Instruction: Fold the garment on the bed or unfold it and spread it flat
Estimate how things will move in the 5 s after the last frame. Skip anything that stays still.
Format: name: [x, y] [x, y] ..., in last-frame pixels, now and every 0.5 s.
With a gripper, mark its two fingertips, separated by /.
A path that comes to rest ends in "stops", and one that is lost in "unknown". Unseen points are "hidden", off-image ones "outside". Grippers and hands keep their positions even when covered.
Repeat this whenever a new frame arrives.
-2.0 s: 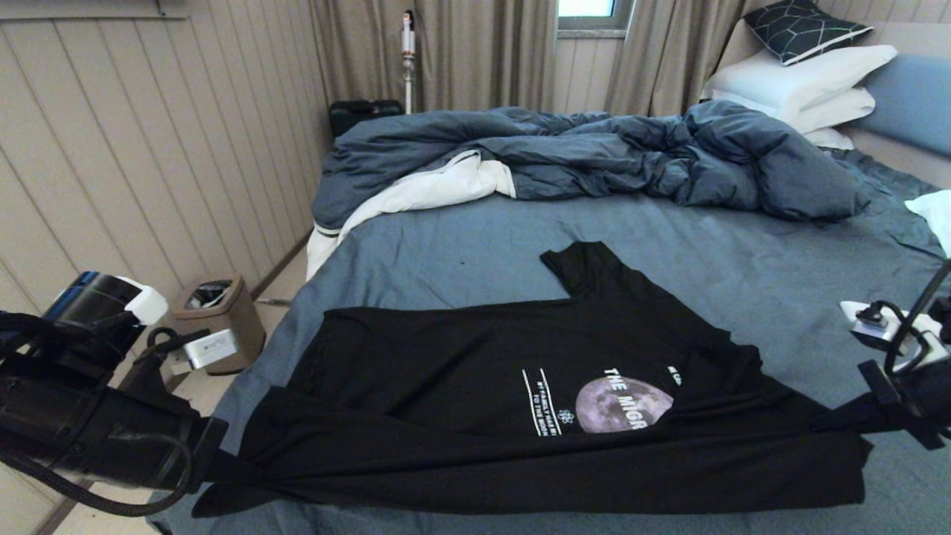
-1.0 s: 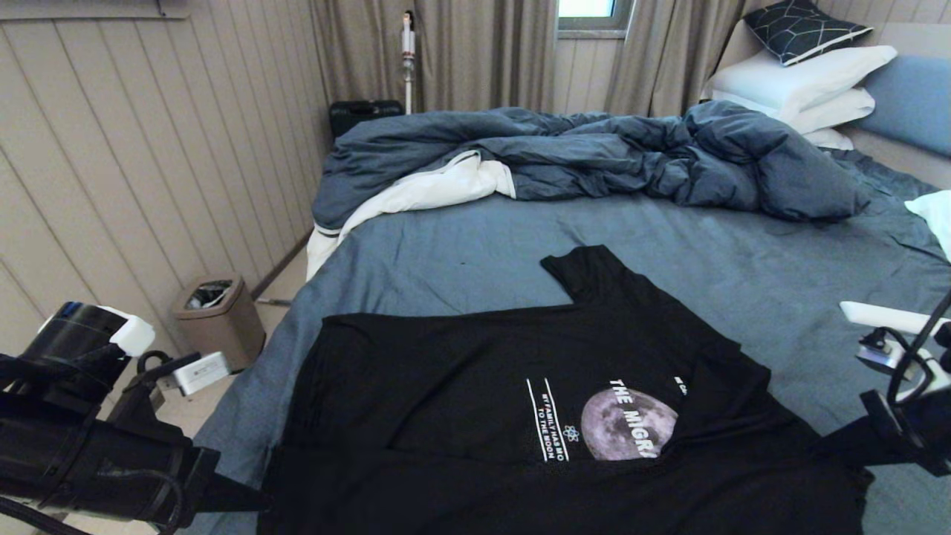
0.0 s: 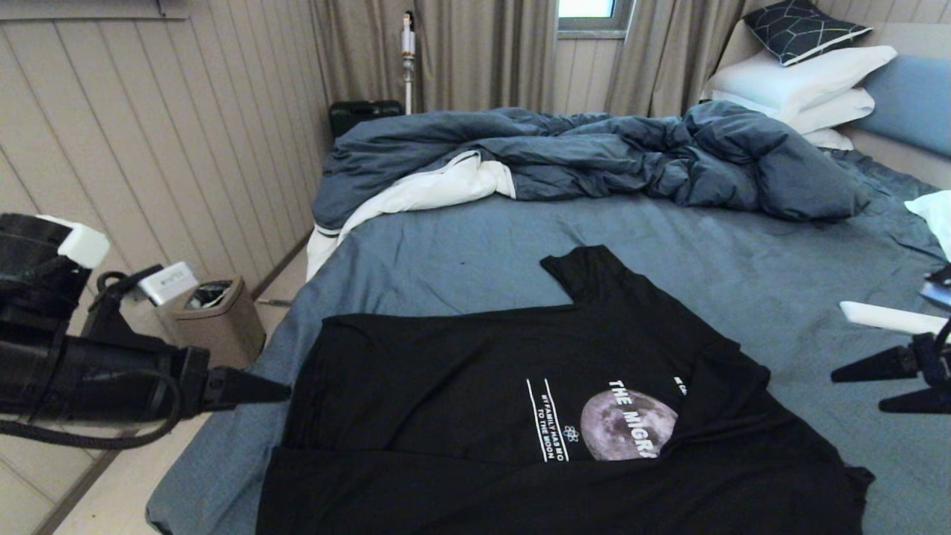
robot's left gripper: [227, 419]/[286, 408] [252, 331]/[267, 328] [287, 315]/[288, 315] [312, 322]/[331, 317] [314, 334]/[351, 324] [320, 337]/[359, 325] [346, 331]/[348, 331] [344, 321]/[345, 321] [339, 313]/[340, 312] stops
robot's right gripper: [829, 384]/[877, 413] [845, 320]/[848, 322] [780, 284]/[781, 285] [742, 285]/[743, 286] [736, 291]/[737, 292] [735, 292]/[736, 293] [736, 292]/[737, 293] [726, 283]/[728, 284] [706, 293]/[707, 294] [668, 292]/[690, 296] [651, 287]/[686, 295]

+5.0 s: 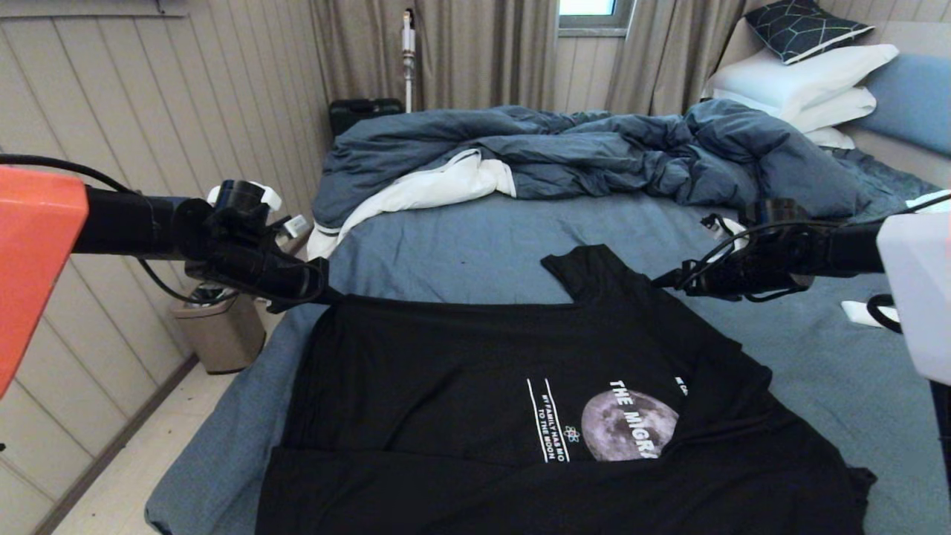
black printed T-shirt: [551, 413] [551, 413] [551, 413] [551, 412] [551, 409] [553, 412] [555, 420] [561, 437] stops
robot's left gripper: [340, 311]/[340, 310] [340, 309]/[341, 309] [340, 309]/[341, 309] [340, 305]/[341, 305] [331, 293]/[332, 293] [315, 296]/[316, 296] [300, 324]/[301, 324] [308, 381]/[309, 381] [315, 425]/[316, 425] [308, 446]/[322, 444] [289, 419]/[329, 415]
robot's right gripper: [651, 287]/[686, 295] [641, 286]/[680, 294] [640, 292]/[664, 297] [653, 288]/[654, 288] [667, 268]/[668, 268] [714, 261]/[716, 261] [749, 282]/[750, 283] [752, 326]/[754, 326] [762, 361]/[764, 361] [753, 371]/[769, 374] [756, 341]/[796, 350]

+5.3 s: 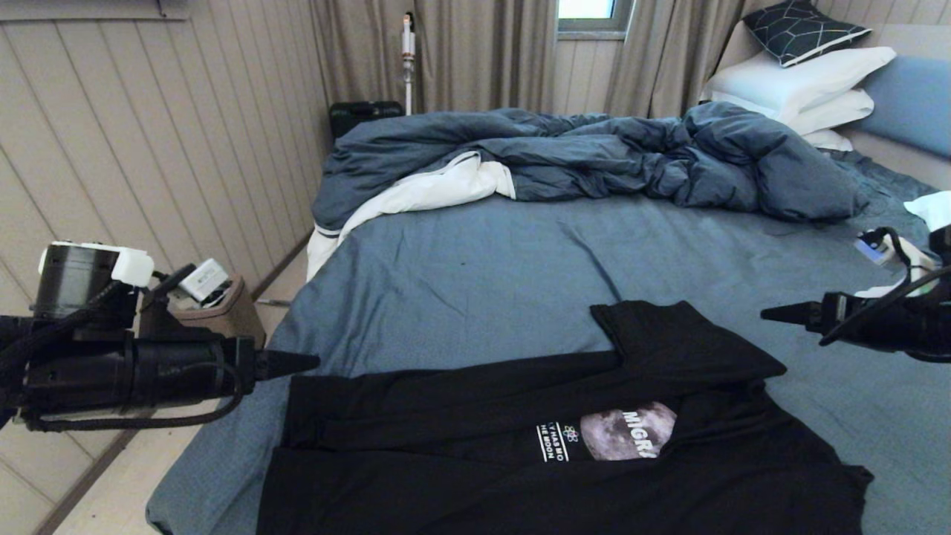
robot's left gripper: [270, 382]/[315, 374] [282, 339]/[283, 338] [292, 348]/[294, 347] [295, 352]/[296, 351] [296, 355]/[297, 354] [301, 358]/[302, 357] [298, 361]/[299, 360] stops
robot's right gripper: [757, 319]/[802, 331] [755, 313]/[758, 314] [709, 311]/[722, 315] [667, 305]/[701, 315] [666, 309]/[676, 312] [684, 286]/[686, 286] [722, 260]/[724, 261] [774, 316]/[776, 316] [815, 402]/[817, 402] [795, 441]/[826, 443] [798, 380]/[851, 386]

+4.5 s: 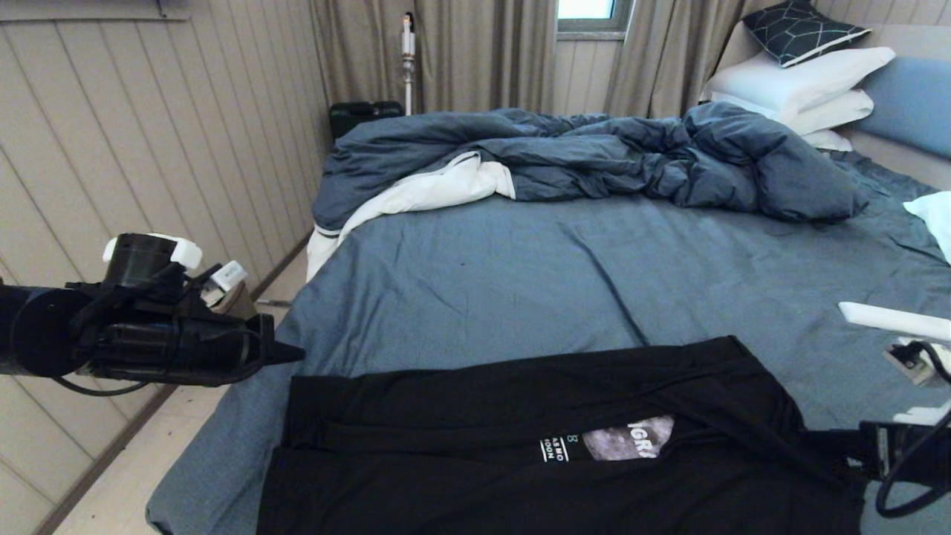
robot's left gripper: [299, 368]/[300, 367] [299, 367]/[300, 366] [301, 370]/[302, 369] [302, 375]/[303, 375] [304, 380]/[305, 379] [308, 383]/[309, 382] [310, 385]/[311, 384] [310, 385]/[311, 385] stops
robot's right gripper: [796, 440]/[826, 441] [797, 386]/[849, 391] [766, 351]/[801, 359] [747, 358]/[749, 359] [738, 355]/[740, 356] [730, 379]/[732, 379] [739, 422]/[741, 422] [733, 429]/[735, 429] [731, 362]/[733, 362] [723, 377]/[725, 378] [722, 426]/[724, 426]

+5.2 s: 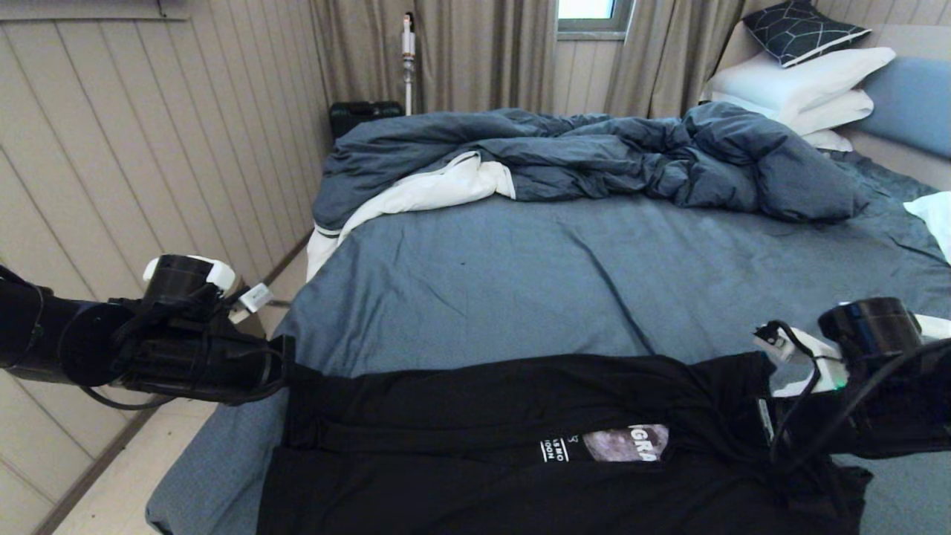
robot's left gripper: [316, 390]/[317, 390] [316, 391]/[318, 390] [316, 392]/[317, 392] [317, 393]/[318, 393] [319, 396]/[321, 395] [320, 396]/[321, 396] [322, 398]/[323, 397] [323, 399]/[324, 399] [323, 400]/[324, 399] [318, 391]/[319, 391] [278, 372]/[280, 372]
robot's right gripper: [718, 437]/[720, 437] [705, 479]/[707, 479] [729, 395]/[731, 395] [747, 359]/[748, 359] [748, 367]/[749, 368] [732, 404]/[734, 404] [751, 411]/[753, 411] [739, 382]/[741, 383] [741, 352]/[743, 352] [765, 352]/[767, 353] [793, 401]/[795, 401]

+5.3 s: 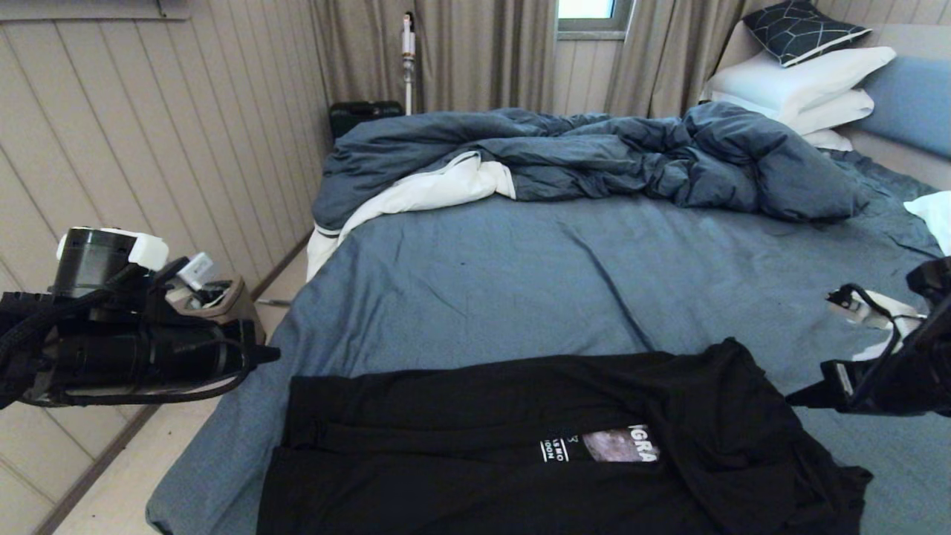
black printed T-shirt: [563, 450] [563, 450] [563, 450] [564, 450] [564, 450] [585, 449] [647, 446] [720, 446] [796, 449] [757, 435] [692, 421]
robot's left gripper: [274, 368]/[275, 368] [277, 367]/[279, 367] [279, 370]/[281, 370] [281, 372]/[282, 371] [281, 374]/[283, 374] [282, 375]/[283, 374] [283, 375]/[284, 375] [287, 379]/[288, 378] [294, 385]/[295, 385] [303, 394]/[305, 394] [305, 397]/[306, 397]
robot's right gripper: [786, 408]/[805, 409] [764, 422]/[810, 423] [730, 428]/[781, 428] [710, 435]/[748, 434] [738, 424]/[742, 424] [764, 411]/[769, 412] [823, 395]/[829, 396] [912, 394]/[918, 396] outside [854, 327]/[859, 328] [683, 304]/[687, 303]

